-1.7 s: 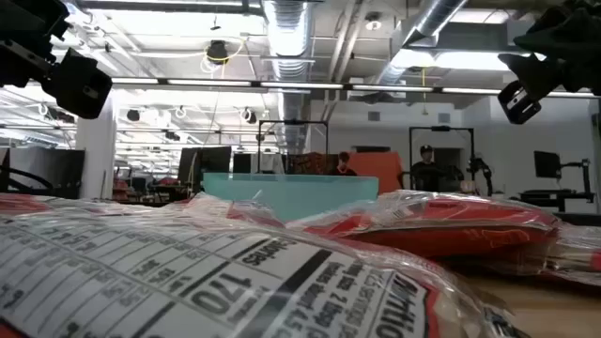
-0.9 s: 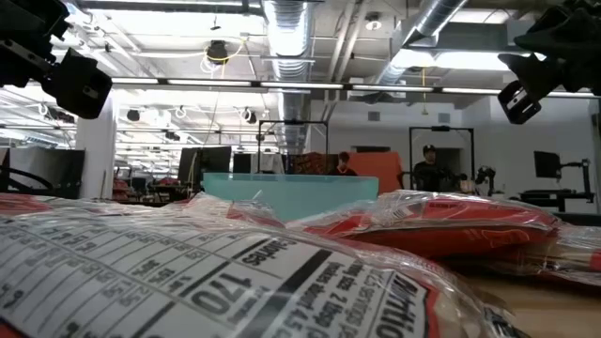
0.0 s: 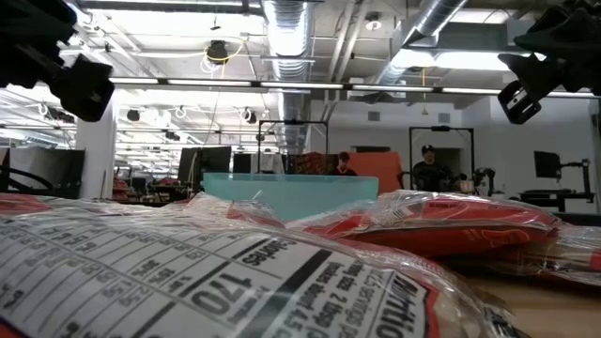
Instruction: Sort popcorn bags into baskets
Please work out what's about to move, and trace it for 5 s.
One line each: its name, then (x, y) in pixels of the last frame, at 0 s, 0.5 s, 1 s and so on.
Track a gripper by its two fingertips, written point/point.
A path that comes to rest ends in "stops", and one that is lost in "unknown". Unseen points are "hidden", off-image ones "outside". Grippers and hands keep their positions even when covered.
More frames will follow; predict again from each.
red popcorn bag: (115, 218) (115, 218) (115, 218) (115, 218) (115, 218) (115, 218) (115, 218) (115, 218) (114, 202) (122, 168) (188, 144)
red popcorn bag: (224, 220) (224, 220) (224, 220) (224, 220) (224, 220) (224, 220) (230, 219) (237, 218) (251, 219) (255, 222) (255, 222)
robot's left gripper: (112, 64)/(72, 31) (137, 84)/(123, 49) (146, 58)/(139, 19) (119, 100)/(128, 70) (69, 169)/(85, 153) (120, 176)/(88, 167) (112, 217)/(67, 206) (90, 233)/(69, 230) (86, 217)/(85, 217) (117, 162)/(117, 161) (196, 108)/(197, 108)
robot's right gripper: (516, 40)/(500, 58) (516, 40)/(500, 58) (512, 43)/(496, 60) (496, 49)/(486, 68) (494, 70)/(487, 88) (490, 80)/(484, 97) (489, 82)/(483, 99) (487, 84)/(482, 101) (487, 86)/(482, 103) (487, 87)/(482, 104) (484, 90)/(479, 106)

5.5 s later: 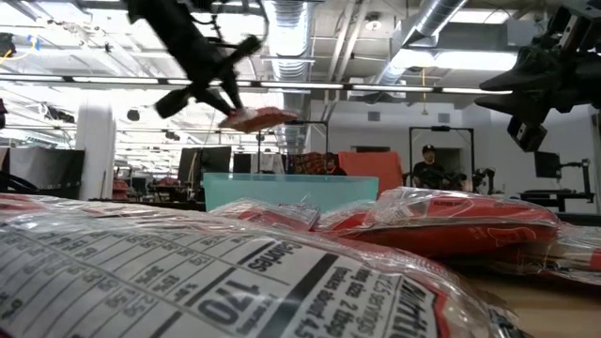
red popcorn bag: (258, 119) (303, 162) (319, 180) (321, 203) (321, 206) stops
robot's left gripper: (248, 121)/(249, 121) (290, 165)/(291, 165) (303, 180)/(304, 180) (306, 180)/(313, 176) (333, 161)/(349, 146) (338, 82)/(348, 61) (180, 61)/(192, 43) (151, 126)/(191, 93) (184, 194)/(229, 161) (210, 245)/(255, 218) (229, 237)/(232, 236)
robot's right gripper: (482, 91)/(478, 107) (479, 93)/(476, 108) (479, 93)/(476, 108) (476, 94)/(473, 108) (476, 96)/(474, 110) (478, 92)/(477, 99) (497, 141)/(495, 146) (501, 167)/(497, 171) (498, 164)/(492, 171) (491, 159)/(487, 166) (490, 160)/(486, 166)

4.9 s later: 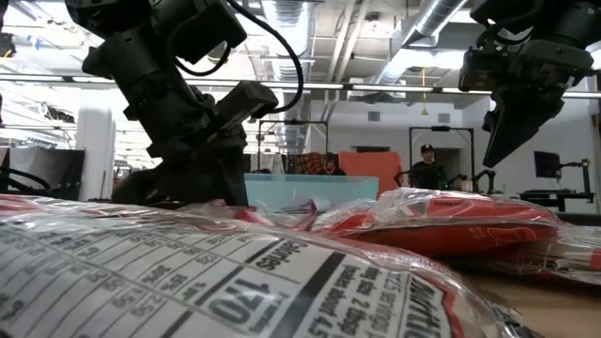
red popcorn bag: (246, 224) (246, 202) (256, 108) (239, 136) (250, 174) (254, 190) (257, 205) stops
red popcorn bag: (357, 230) (357, 230) (351, 231) (351, 231) (351, 231) (351, 231) (351, 231) (351, 231) (351, 231) (351, 231) (345, 228)
red popcorn bag: (443, 225) (457, 223) stops
robot's left gripper: (220, 241)/(224, 239) (270, 188)/(272, 187) (266, 102)/(267, 101) (235, 127)/(235, 127) (254, 156)/(255, 155) (243, 169)/(254, 164) (256, 145)/(276, 132) (293, 117)/(316, 97) (299, 194)/(332, 176) (297, 213)/(331, 199) (290, 242)/(322, 233)

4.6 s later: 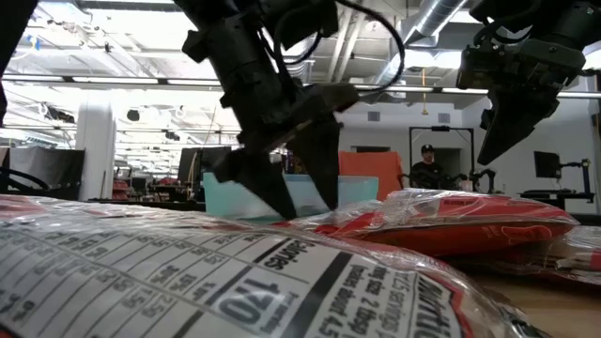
red popcorn bag: (351, 231) (343, 227) (335, 223) (328, 148) (329, 119) (327, 160) (329, 181) (331, 191) (333, 200) stops
robot's left gripper: (299, 220)/(334, 206) (288, 244)/(314, 238) (301, 233)/(302, 233) (312, 137)/(312, 137) (305, 117)/(305, 117) (305, 158)/(305, 158) (309, 171)/(309, 171) (312, 168)/(319, 164) (307, 133)/(322, 116) (153, 20)/outside (95, 78)/outside
robot's right gripper: (484, 158)/(481, 164) (479, 154)/(476, 161) (477, 154)/(476, 161) (477, 154)/(476, 161) (474, 155)/(473, 161) (471, 154)/(470, 161) (467, 152)/(467, 159) stops

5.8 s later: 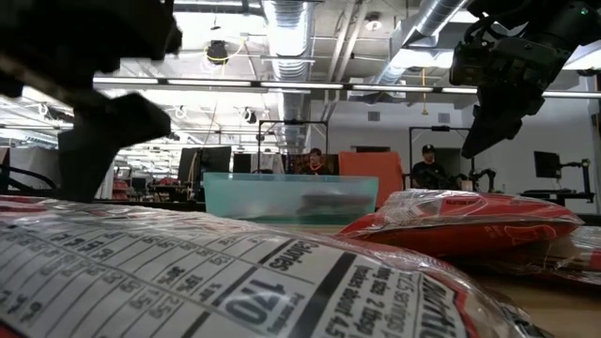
red popcorn bag: (33, 237) (33, 239) (36, 250) (42, 246) (127, 95) (235, 114) (257, 151) (263, 177) (263, 197) stops
popcorn bag with nutrition label: (254, 289) (261, 286) (300, 280) (324, 280) (376, 186) (333, 277) stops
robot's left gripper: (67, 212)/outside (11, 252)/outside outside outside (117, 104)/(117, 104) (211, 113)/(211, 113) (238, 153)/(238, 153) (244, 172)/(245, 172) (238, 175)/(255, 168) (276, 119)/(296, 91) (311, 133)/(330, 95)

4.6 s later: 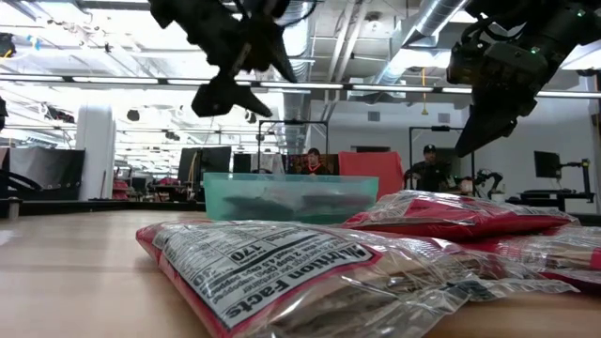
red popcorn bag: (460, 217) (460, 217) (460, 217) (459, 218) (463, 215) (440, 168) (377, 132) (318, 154) (313, 169) (316, 170) (319, 172)
robot's left gripper: (277, 114)/(297, 82) (317, 143)/(336, 105) (364, 191)/(397, 161) (399, 236)/(441, 212) (399, 255)/(405, 252) (404, 203)/(404, 203) (347, 114)/(347, 114) (318, 108)/(318, 108) (313, 76)/(313, 76) (313, 130)/(313, 130) (343, 151)/(343, 151)

